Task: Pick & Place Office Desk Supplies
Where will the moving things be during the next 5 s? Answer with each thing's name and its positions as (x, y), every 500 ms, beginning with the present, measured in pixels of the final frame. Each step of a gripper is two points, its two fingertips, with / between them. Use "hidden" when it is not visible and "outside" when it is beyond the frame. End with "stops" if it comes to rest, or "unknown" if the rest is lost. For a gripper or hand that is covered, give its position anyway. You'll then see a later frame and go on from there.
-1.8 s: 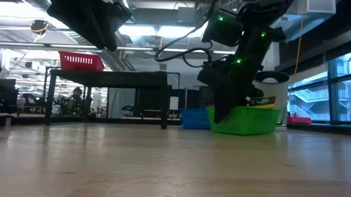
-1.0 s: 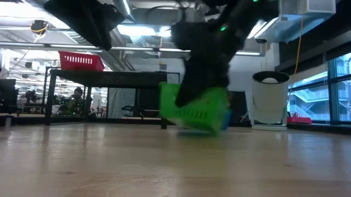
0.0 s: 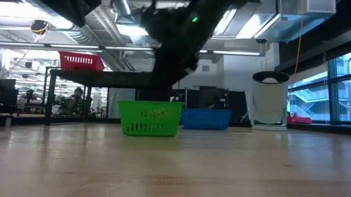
green plastic basket: (150, 118) (150, 118) (150, 118) (150, 118) (150, 116) (146, 97) (154, 54) (145, 35) (128, 52) (123, 61) (120, 62)
robot's left gripper: (81, 27)/(71, 21) (124, 54)/(114, 51) (140, 101)/(134, 103) (139, 112)/(135, 116) (139, 113)/(139, 113) (126, 90)/(126, 90) (142, 41)/(141, 41) (135, 13)/(135, 13) (120, 48)/(120, 48) (114, 57)/(114, 57) (110, 59)/(110, 59)
robot's right gripper: (146, 94)/(153, 95) (214, 70)/(213, 66) (234, 98)/(235, 96) (208, 78)/(212, 77) (209, 78)/(213, 77) (222, 75)/(224, 72) (234, 33)/(237, 34) (238, 22)/(242, 23) (236, 24)/(240, 25) (235, 26)/(239, 27) (236, 27)/(239, 28)

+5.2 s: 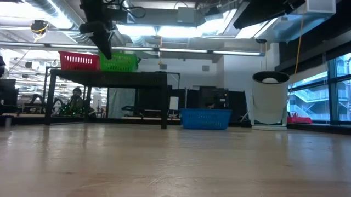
blue plastic basket: (205, 119) (205, 119) (205, 119) (205, 119) (205, 119) (205, 119) (205, 119) (211, 118) (218, 119) stops
robot's left gripper: (110, 58)/(109, 59) (109, 58)/(109, 59) (119, 41)/(119, 42) (119, 26)/(118, 23) (102, 10)/(99, 6) (90, 4)/outside outside outside outside outside (106, 14)/(99, 12)
robot's right gripper: (236, 27)/(239, 28) (236, 27)/(239, 28) (234, 28)/(238, 29) (211, 58)/(221, 61) (199, 93)/(202, 89) (197, 103)/(199, 101) (199, 116)/(200, 113) (201, 116)/(201, 116) (212, 110)/(212, 110) (214, 93)/(213, 92) (236, 51)/(232, 58)

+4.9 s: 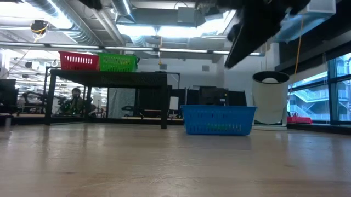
blue plastic basket: (218, 120) (218, 120) (218, 120) (218, 120) (214, 120) (210, 119) (190, 119) (178, 119) stops
robot's left gripper: (100, 9)/(94, 7) (140, 27)/(131, 30) (129, 26)/(120, 26) (84, 15)/(68, 12) (76, 11)/(61, 8) (74, 14)/(60, 11) (73, 14)/(60, 12) (73, 15)/(60, 12) (97, 14)/(86, 11) (145, 62)/(136, 62) (164, 109)/(159, 115)
robot's right gripper: (228, 66)/(226, 69) (240, 32)/(239, 41) (185, 59)/(198, 69) (174, 96)/(191, 105) (172, 113)/(189, 119) (176, 117)/(184, 119) (173, 116)/(176, 118) (161, 104)/(163, 105) (179, 71)/(182, 77) (211, 19)/(208, 33) (211, 23)/(210, 33)

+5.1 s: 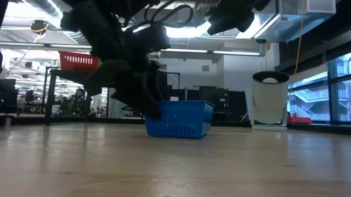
blue plastic basket: (178, 119) (177, 118) (182, 53) (171, 55) (160, 58) (153, 60) (153, 63) (153, 65) stops
robot's left gripper: (164, 113)/(159, 119) (158, 120)/(158, 120) (168, 58)/(167, 58) (161, 29)/(161, 29) (153, 54)/(153, 54) (147, 59)/(147, 59) (146, 60)/(145, 60) (145, 60)/(145, 60) (148, 57)/(148, 57) (146, 42)/(145, 42) (138, 19)/(139, 15)
robot's right gripper: (211, 23)/(210, 33) (210, 24)/(209, 33) (212, 23)/(211, 33) (218, 5)/(215, 18) (216, 7)/(213, 19) (214, 11)/(212, 20) stops

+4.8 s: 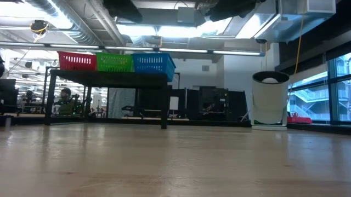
robot's left gripper: (142, 24)/(142, 22) (121, 27)/(121, 23) (98, 14)/(97, 8) (86, 14)/(83, 7) (90, 34)/(86, 27) (91, 41)/(87, 35) (92, 51)/(89, 46) (91, 56)/(89, 51) stops
robot's right gripper: (215, 12)/(212, 20) (225, 28)/(223, 34) (237, 43)/(236, 47) (261, 29)/(256, 39) (271, 35)/(265, 45) (276, 50)/(270, 59) (274, 56)/(270, 64) (270, 64)/(270, 70) (273, 61)/(270, 69) stops

